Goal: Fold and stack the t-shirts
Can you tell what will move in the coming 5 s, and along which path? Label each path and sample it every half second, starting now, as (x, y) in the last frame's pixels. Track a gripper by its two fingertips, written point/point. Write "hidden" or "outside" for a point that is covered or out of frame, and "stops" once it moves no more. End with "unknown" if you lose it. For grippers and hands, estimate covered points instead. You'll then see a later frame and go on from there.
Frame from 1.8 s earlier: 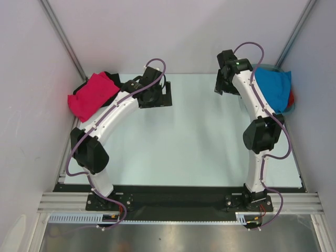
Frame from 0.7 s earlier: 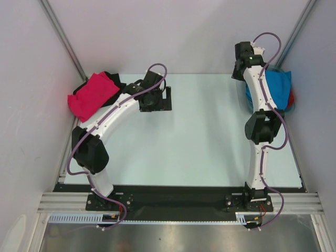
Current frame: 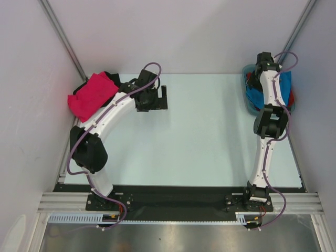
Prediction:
blue t-shirt: (269, 90) (269, 90) (269, 90) (269, 89) (269, 89) (269, 90) (269, 90) (270, 90) (258, 80) (231, 76) (204, 87)
robot's left gripper: (148, 110)/(166, 108) (148, 110)/(166, 108) (148, 110)/(166, 108) (148, 110)/(165, 108) (147, 110)/(165, 108) (147, 110)/(165, 108) (147, 110)/(165, 108) (148, 111)/(165, 109) (147, 114)/(165, 112) (149, 119)/(165, 118) (144, 117)/(162, 116)
robot's right gripper: (253, 89)/(267, 97) (244, 92)/(254, 99) (246, 92)/(254, 98) (254, 89)/(260, 93) (251, 88)/(259, 94) (246, 90)/(253, 96) (248, 93)/(249, 94) (250, 89)/(250, 89) (262, 51)/(262, 51) (247, 26)/(247, 26) (222, 30)/(222, 30)

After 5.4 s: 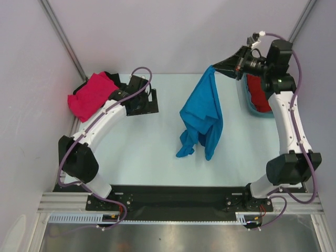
blue t-shirt: (203, 114) (198, 119) (192, 122) (188, 125) (188, 125) (188, 125) (188, 124) (188, 122) (190, 118) (197, 106) (200, 104)
robot's left gripper: (138, 113)/(155, 111) (135, 109)/(154, 106) (136, 103)/(154, 99) (139, 103)/(157, 99) (144, 103)/(162, 99) (145, 109)/(162, 106) (143, 109)/(161, 106) (143, 109)/(160, 105) (145, 107)/(162, 103) (145, 104)/(162, 101) (156, 112)/(171, 110)
robot's right gripper: (213, 66)/(213, 66) (187, 83)/(187, 83) (173, 85)/(174, 87) (217, 98)/(222, 103) (218, 125)/(222, 132) (216, 145)/(219, 152) (209, 139)/(211, 144) (209, 134)/(209, 134) (214, 96)/(214, 96) (219, 76)/(219, 76) (223, 72)/(223, 73)

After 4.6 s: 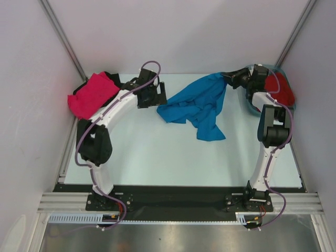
blue t-shirt: (198, 105) (201, 104) (203, 104) (203, 104) (203, 104) (196, 101) (194, 96) (191, 110) (190, 125) (189, 128) (185, 119)
robot's left gripper: (148, 106)/(165, 103) (158, 112)/(172, 109) (162, 114)/(175, 110) (163, 116)/(174, 111) (172, 115)/(172, 115) (154, 94)/(154, 94) (138, 83)/(138, 83) (108, 80)/(108, 80) (131, 102)/(131, 102) (143, 109)/(143, 109) (148, 103)/(148, 103)
robot's right gripper: (222, 74)/(222, 74) (223, 72)/(223, 72) (225, 73)/(225, 74) (226, 74)/(226, 74) (226, 74)/(226, 74) (231, 70)/(231, 70) (240, 63)/(240, 63) (247, 77)/(247, 77) (246, 79)/(246, 80) (231, 94)/(231, 94) (221, 83)/(221, 83)

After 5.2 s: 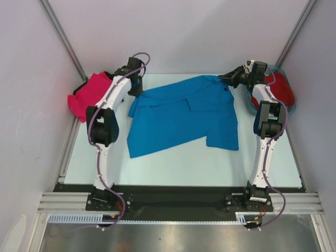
blue t-shirt: (184, 113) (185, 110) (185, 110) (185, 110) (185, 110) (185, 110) (185, 110) (184, 115) (183, 129) (181, 144) (181, 144)
robot's left gripper: (137, 96)/(137, 96) (142, 93)/(144, 93) (136, 81)/(151, 80) (149, 92)/(166, 93) (143, 116)/(160, 117) (145, 119)/(162, 120) (148, 126)/(164, 127) (148, 130)/(164, 132) (139, 149)/(155, 153) (138, 147)/(154, 151) (139, 119)/(156, 122)
robot's right gripper: (219, 78)/(219, 78) (219, 76)/(219, 76) (219, 71)/(221, 81) (221, 65)/(232, 73) (208, 114)/(224, 117) (209, 117)/(225, 119) (208, 120)/(224, 121) (207, 132)/(223, 134) (206, 152)/(223, 154) (208, 153)/(227, 154) (194, 126)/(211, 127)

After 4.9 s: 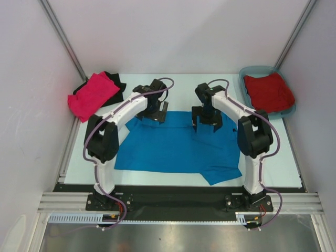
robot's left gripper: (142, 119)/(159, 123) (125, 117)/(141, 117) (121, 119)/(137, 117) (123, 123)/(137, 119) (128, 122)/(135, 120) (131, 117)/(131, 117) (125, 109)/(130, 108) (125, 107)/(134, 105) (119, 116)/(127, 113) (118, 109)/(127, 105) (120, 120)/(128, 116)
robot's right gripper: (197, 131)/(214, 131) (193, 118)/(210, 118) (194, 118)/(211, 119) (195, 118)/(212, 119) (196, 118)/(213, 119) (196, 118)/(213, 119) (197, 121)/(213, 122) (196, 122)/(213, 123) (196, 122)/(212, 123) (195, 124)/(211, 125) (194, 125)/(211, 125)

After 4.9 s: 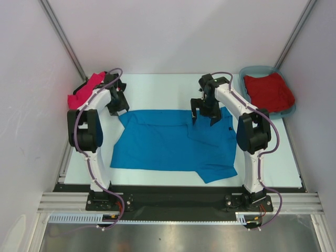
robot's left gripper: (118, 115)/(127, 111) (115, 121)/(124, 116) (116, 120)/(124, 116) (121, 119)/(124, 117) (122, 109)/(122, 109) (116, 102)/(123, 99) (111, 111)/(122, 107) (117, 129)/(127, 125) (114, 144)/(125, 141) (111, 151)/(123, 147) (113, 149)/(124, 145)
robot's right gripper: (194, 124)/(211, 125) (194, 124)/(211, 125) (194, 124)/(211, 125) (194, 124)/(211, 125) (194, 124)/(211, 125) (194, 125)/(211, 126) (204, 123)/(221, 125) (210, 135)/(228, 138) (216, 152)/(234, 158) (217, 172)/(234, 181) (215, 166)/(230, 175)

